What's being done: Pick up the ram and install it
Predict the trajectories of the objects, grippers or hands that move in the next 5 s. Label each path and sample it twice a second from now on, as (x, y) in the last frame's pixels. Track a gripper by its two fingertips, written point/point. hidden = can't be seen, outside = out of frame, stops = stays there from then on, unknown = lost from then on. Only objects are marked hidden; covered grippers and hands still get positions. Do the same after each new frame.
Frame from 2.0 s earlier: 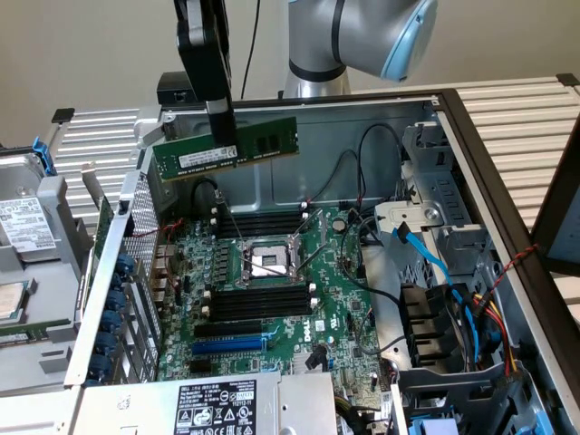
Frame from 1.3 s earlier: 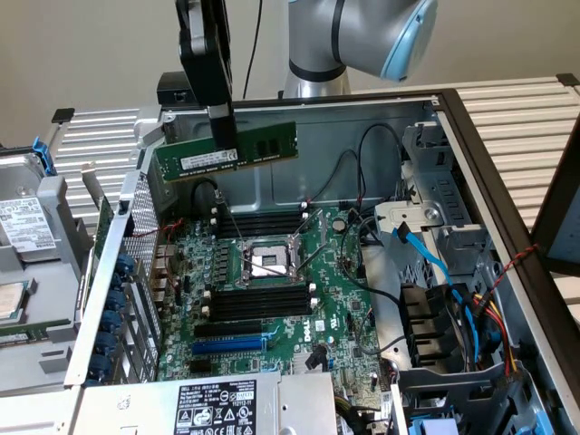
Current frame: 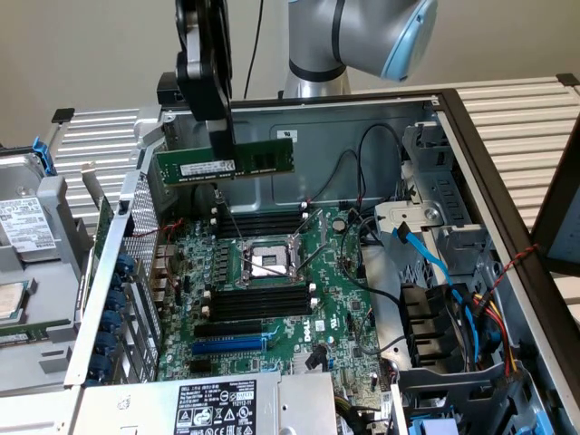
green RAM stick: (225, 162) (223, 164) (227, 168) (235, 172) (245, 177) (251, 180) (252, 184) (250, 188) (251, 191) (251, 195) (252, 203)
black two-finger gripper: (224, 160)/(226, 156) (223, 161)/(224, 158) (226, 165)/(228, 162) (234, 170)/(236, 167) (244, 175)/(245, 171) (250, 178)/(251, 174) (251, 181)/(252, 177) (250, 185)/(250, 181) (250, 189)/(251, 185) (250, 193)/(251, 189) (251, 201)/(252, 197)

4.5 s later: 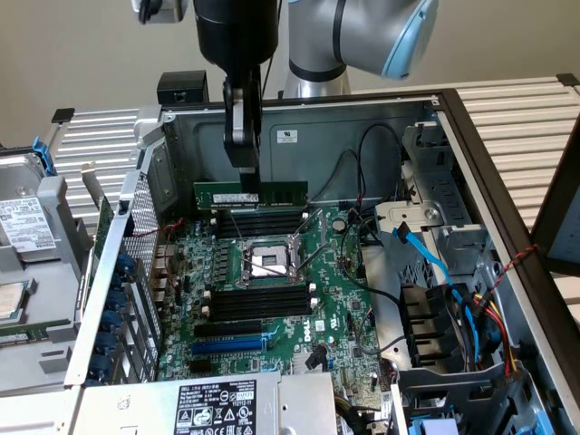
green RAM stick: (251, 195) (252, 203) (253, 210) (253, 218) (254, 225) (254, 233) (255, 241) (256, 249) (256, 256) (257, 263) (257, 270)
black two-finger gripper: (250, 193)/(251, 189) (251, 201)/(252, 197) (252, 208)/(253, 205) (253, 216)/(253, 213) (253, 223)/(254, 219) (254, 231)/(255, 227) (254, 240)/(255, 236) (255, 248)/(256, 244) (256, 254)/(256, 251) (256, 261)/(257, 258) (256, 268)/(257, 265)

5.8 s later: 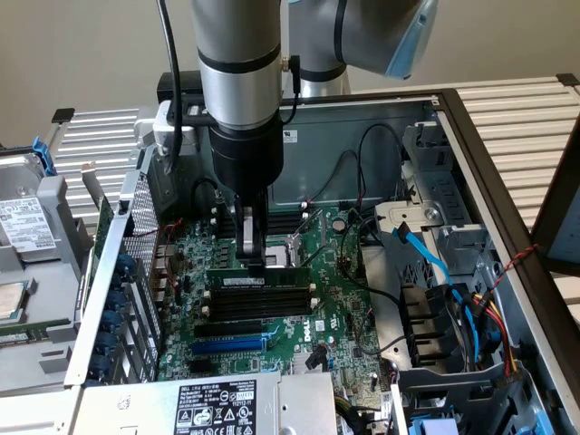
green RAM stick: (258, 278) (258, 282) (258, 286) (259, 288) (260, 289) stops
black two-finger gripper: (256, 277)/(257, 274) (256, 281)/(257, 278) (256, 285)/(257, 281) (257, 288)/(258, 284) (259, 288)/(260, 285) (260, 290)/(261, 287) stops

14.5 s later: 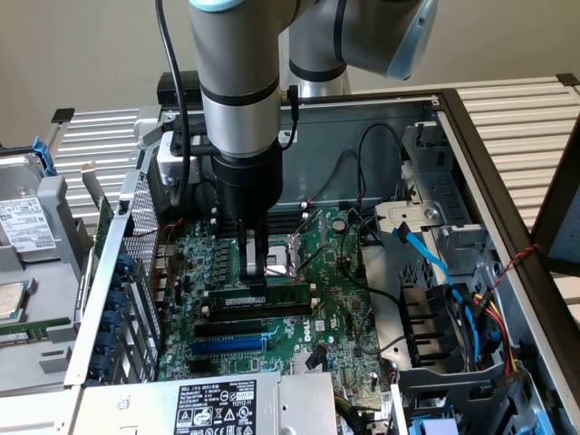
black two-finger gripper: (257, 296)/(258, 293) (257, 296)/(258, 293) (257, 297)/(258, 293) (257, 297)/(258, 294) (257, 297)/(258, 294) (257, 297)/(258, 294) (257, 299)/(258, 292) (257, 302)/(258, 287) (257, 291)/(258, 277) stops

